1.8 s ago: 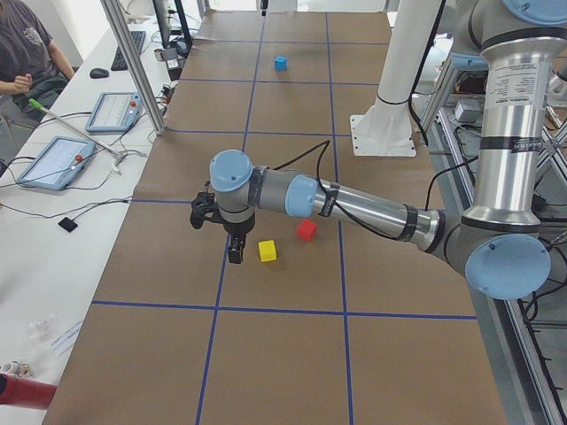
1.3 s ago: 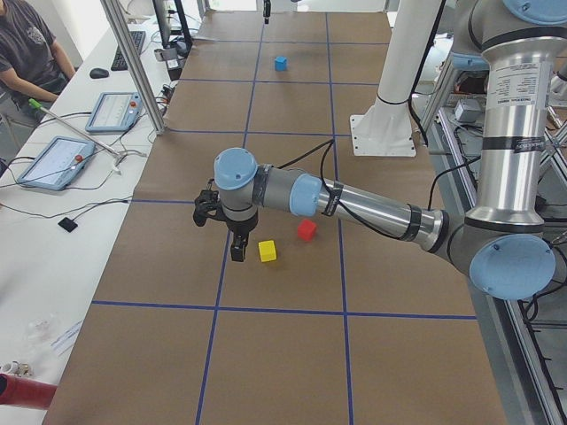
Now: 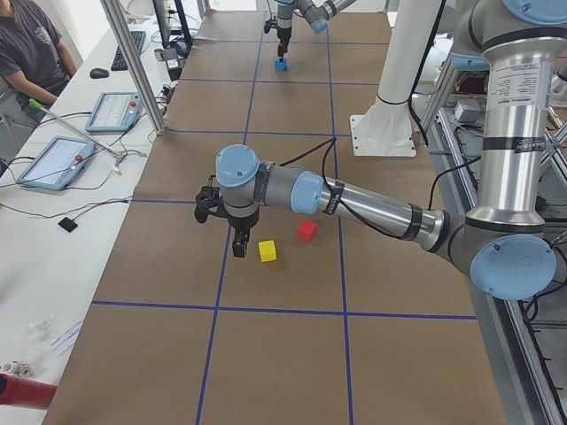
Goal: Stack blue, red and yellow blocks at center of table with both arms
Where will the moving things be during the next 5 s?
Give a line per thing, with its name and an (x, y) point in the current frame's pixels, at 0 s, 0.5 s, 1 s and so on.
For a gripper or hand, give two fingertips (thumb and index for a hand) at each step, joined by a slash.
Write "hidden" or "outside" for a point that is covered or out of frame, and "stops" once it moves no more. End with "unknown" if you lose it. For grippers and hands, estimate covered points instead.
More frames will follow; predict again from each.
blue block: (280, 64) (280, 64) (280, 65) (277, 68) (268, 77) (268, 103) (270, 117) (271, 123) (273, 128) stops
human hand on the right: outside outside outside (100, 45)/(107, 42) (108, 50)/(116, 47) (110, 50)/(118, 48) (112, 50)/(119, 47) (114, 49)/(121, 47) stops
robot's left gripper: (242, 253)/(249, 223) (242, 251)/(248, 221) (242, 250)/(248, 221) (242, 249)/(248, 220) (242, 249)/(248, 219) (243, 249)/(249, 220) (244, 248)/(250, 220) (244, 248)/(250, 220) (244, 248)/(250, 219) (243, 247)/(250, 219) (249, 241)/(251, 214)
robot's right gripper: (281, 63)/(285, 55) (279, 65)/(285, 57) (279, 69)/(284, 62) (278, 70)/(282, 67) (267, 79)/(271, 75) (267, 109)/(270, 103) (270, 127)/(273, 121) (271, 130)/(274, 124) (274, 133)/(276, 126) (275, 134)/(276, 127) (274, 131)/(276, 121)

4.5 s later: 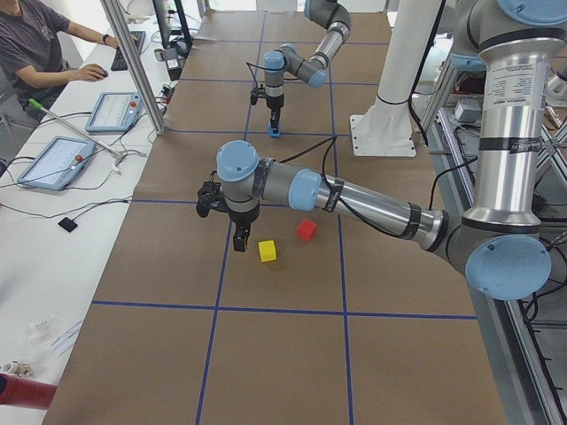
red block: (307, 230) (307, 230) (307, 230) (307, 230) (307, 230) (307, 230) (307, 230) (306, 229) (306, 224) (305, 219) (295, 191)
robot's left gripper: (243, 247)/(250, 219) (248, 241)/(251, 215) (261, 234)/(259, 210) (290, 231)/(287, 210) (306, 230)/(311, 211) (303, 232)/(315, 215) (300, 231)/(312, 215) (299, 233)/(313, 218) (300, 235)/(313, 220) (303, 232)/(311, 223) (291, 198)/(297, 188)
robot's right gripper: (275, 134)/(276, 127) (274, 131)/(276, 121) (275, 113)/(277, 104) (274, 94)/(276, 86) (274, 93)/(276, 85) (276, 96)/(278, 88) (278, 98)/(280, 89) (278, 98)/(280, 90) (279, 98)/(281, 90) (279, 97)/(280, 89) (276, 83)/(277, 75)

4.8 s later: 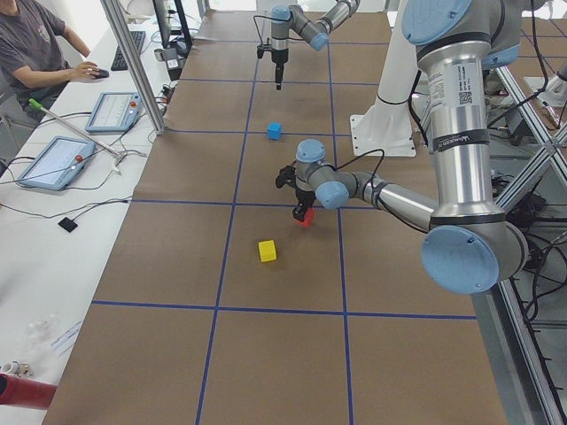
red block: (305, 216) (284, 162) (279, 145) (275, 132) (272, 119) stops
human hand on the left: (92, 71)/(100, 73) (98, 71)/(107, 73) (97, 71)/(106, 73) (95, 71)/(104, 73) (93, 71)/(101, 73) (95, 71)/(103, 73) (97, 71)/(105, 73) (97, 71)/(106, 73) (92, 68)/(100, 70) (80, 60)/(86, 63) outside
robot's left gripper: (300, 221)/(308, 211) (281, 165)/(285, 156) (267, 130)/(270, 122) (267, 120)/(271, 112) (269, 120)/(273, 113) (270, 124)/(274, 117) (270, 125)/(274, 118) (270, 125)/(274, 118) (271, 125)/(274, 118) (271, 126)/(275, 118) (270, 124)/(277, 112)
robot's right gripper: (278, 91)/(280, 83) (273, 74)/(274, 66) (271, 67)/(273, 58) stops

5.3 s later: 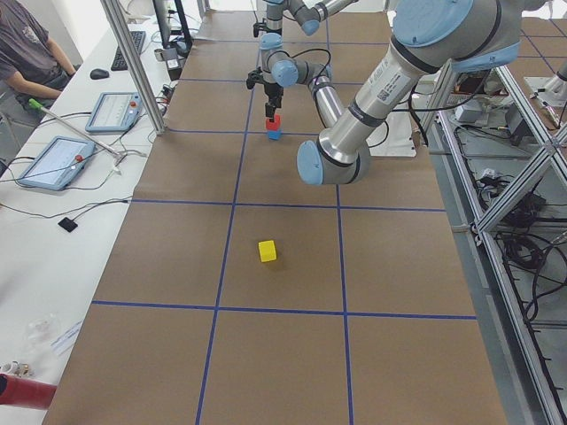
yellow block: (268, 251) (268, 251) (268, 251) (268, 251) (268, 251) (267, 249) (264, 243) (266, 196) (268, 141) (269, 117) (270, 114)
robot's left gripper: (272, 124)/(279, 111) (257, 171)/(269, 157) (260, 233)/(267, 213) (267, 258)/(265, 235) (266, 259)/(262, 237) (269, 257)/(265, 236) (267, 252)/(266, 239) (254, 202)/(254, 190) (264, 137)/(265, 128) (272, 118)/(275, 110) (273, 118)/(276, 110)

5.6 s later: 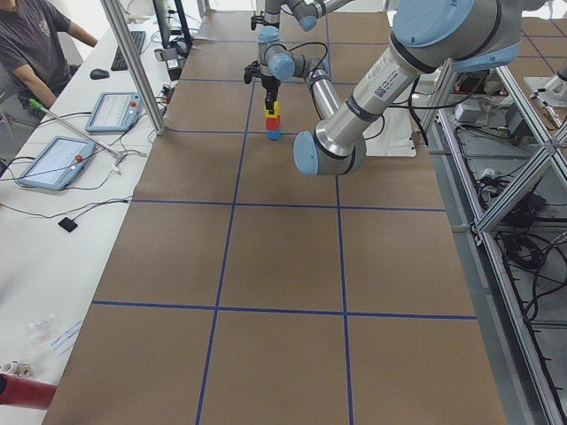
robot's left gripper: (272, 115)/(274, 107) (271, 117)/(274, 109) (272, 117)/(274, 109) (271, 117)/(274, 109) (271, 117)/(274, 109) (271, 118)/(274, 110) (272, 118)/(274, 110) (274, 118)/(276, 110) (273, 118)/(277, 105) (267, 119)/(272, 106) (254, 157)/(264, 141)

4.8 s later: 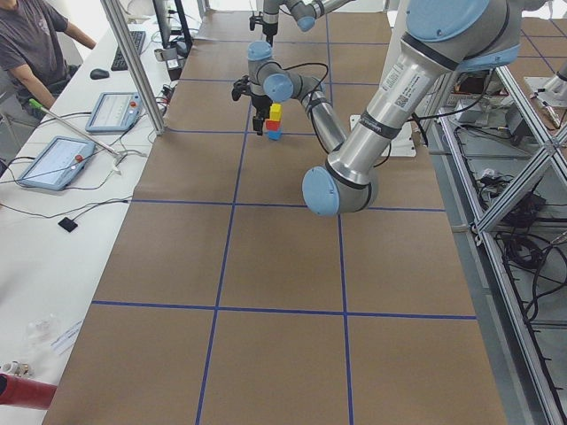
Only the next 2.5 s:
robot's left gripper: (260, 135)/(267, 120) (250, 189)/(262, 172) (244, 263)/(254, 238) (235, 304)/(243, 274) (231, 293)/(241, 263) (231, 293)/(240, 263)
robot's right gripper: (268, 60)/(270, 51) (267, 45)/(268, 38) (270, 28)/(271, 23) (275, 23)/(273, 18) (271, 24)/(269, 18) (270, 25)/(268, 18)

